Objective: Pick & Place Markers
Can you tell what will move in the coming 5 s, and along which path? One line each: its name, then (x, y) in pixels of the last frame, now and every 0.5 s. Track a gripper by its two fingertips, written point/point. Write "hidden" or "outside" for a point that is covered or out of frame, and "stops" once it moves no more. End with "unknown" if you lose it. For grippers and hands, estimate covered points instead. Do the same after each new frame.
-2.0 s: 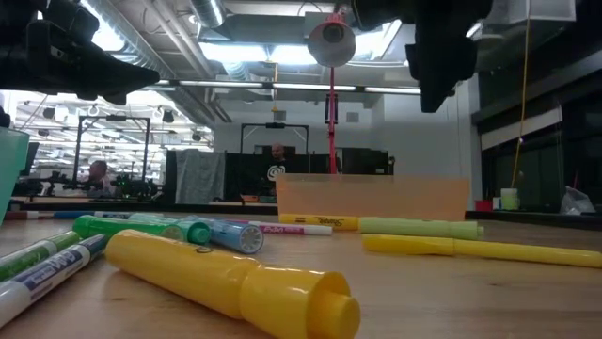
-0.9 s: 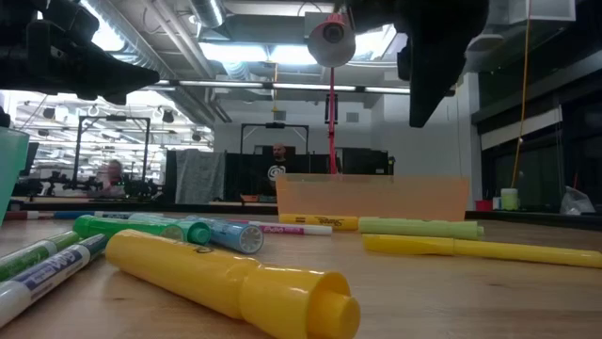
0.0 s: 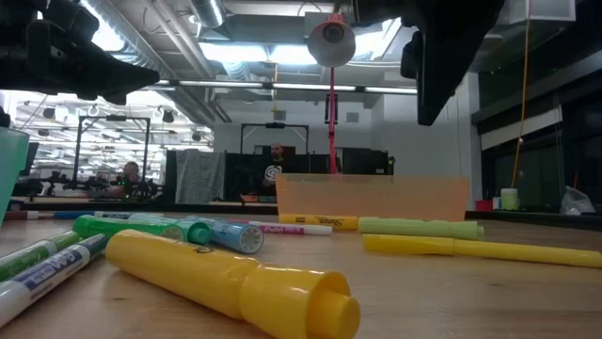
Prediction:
slim yellow highlighter: (484, 250) (484, 250) (484, 250) (484, 250) (484, 250) (481, 251) (476, 251) (447, 192) hidden hidden hidden
robot's right gripper: (428, 121)/(423, 134) (456, 184)/(448, 187) (466, 238)/(455, 232) (460, 255)/(451, 248) (458, 287)/(450, 274) (450, 283)/(449, 281) (447, 282)/(446, 280) (413, 216)/(413, 216) (467, 98)/(465, 100) outside outside

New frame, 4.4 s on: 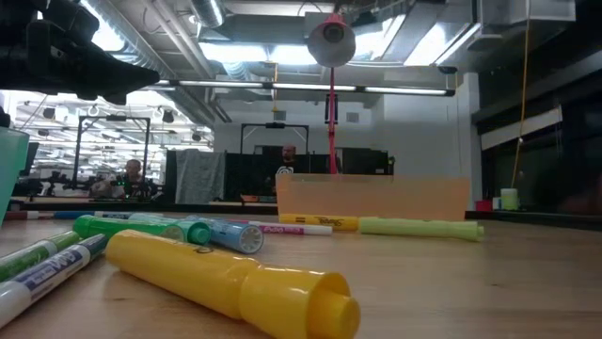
robot's right gripper: outside outside outside outside outside (448, 70)/(450, 89) (379, 74)/(385, 91) (352, 65)/(357, 85) (326, 48)/(332, 71) (392, 92)/(394, 105) (420, 156)/(420, 161)

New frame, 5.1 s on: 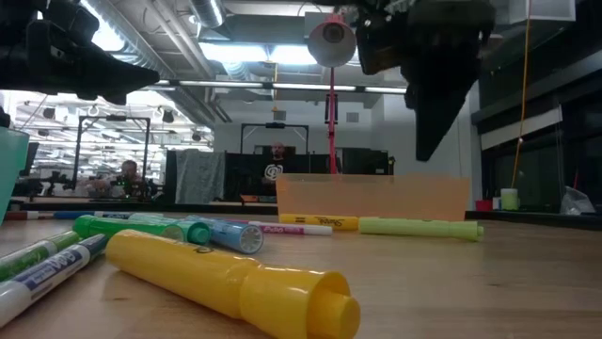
robot's right gripper: (416, 163)/(416, 168) (423, 189)/(422, 190) (398, 181)/(398, 182) (395, 181)/(397, 181) (423, 219)/(424, 216) (434, 241)/(435, 236) (437, 251)/(438, 246) stops

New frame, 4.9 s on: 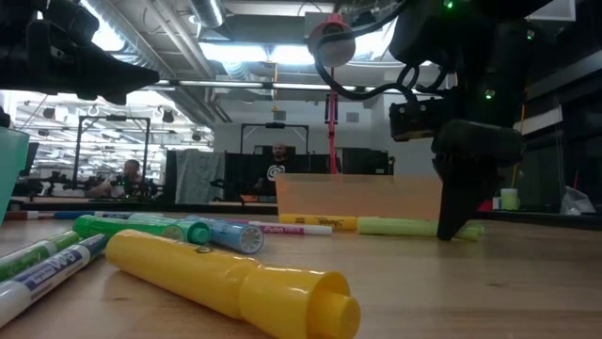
pale green highlighter: (420, 229) (420, 229) (418, 229) (388, 193) (325, 106) (307, 79) (302, 69) (298, 61) hidden hidden hidden
robot's left gripper: (160, 77)/(159, 77) (160, 77)/(159, 77) (160, 78)/(159, 77) (160, 78)/(159, 77) (160, 77)/(159, 77) (160, 78)/(159, 77) (160, 77)/(159, 77) (160, 78)/(159, 77) (160, 77)/(159, 77) (160, 78)/(160, 78) (157, 36)/(156, 35)
robot's right gripper: (437, 250)/(437, 248) (437, 250)/(437, 248) (437, 249)/(437, 247) (406, 216)/(406, 216) (335, 127)/(338, 131) (313, 89)/(316, 95) (313, 89)/(316, 94) (311, 77)/(314, 84) (264, 14)/(269, 25) outside outside

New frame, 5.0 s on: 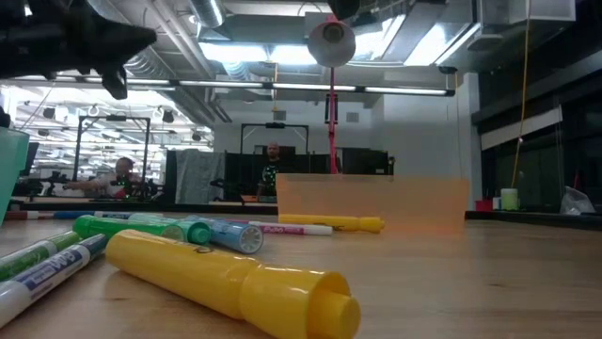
robot's left gripper: (157, 36)/(156, 35) (149, 10)/(147, 6) outside outside outside outside outside outside outside outside outside

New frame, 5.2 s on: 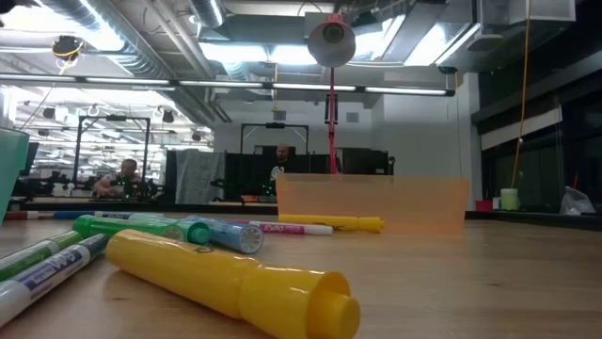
robot's left gripper: outside outside outside (131, 13)/outside (179, 25)/outside (195, 42)/(187, 19) (156, 113)/(156, 106) (120, 161)/(121, 161) (116, 180)/(128, 180) (139, 194)/(139, 196) (128, 208)/(128, 211)

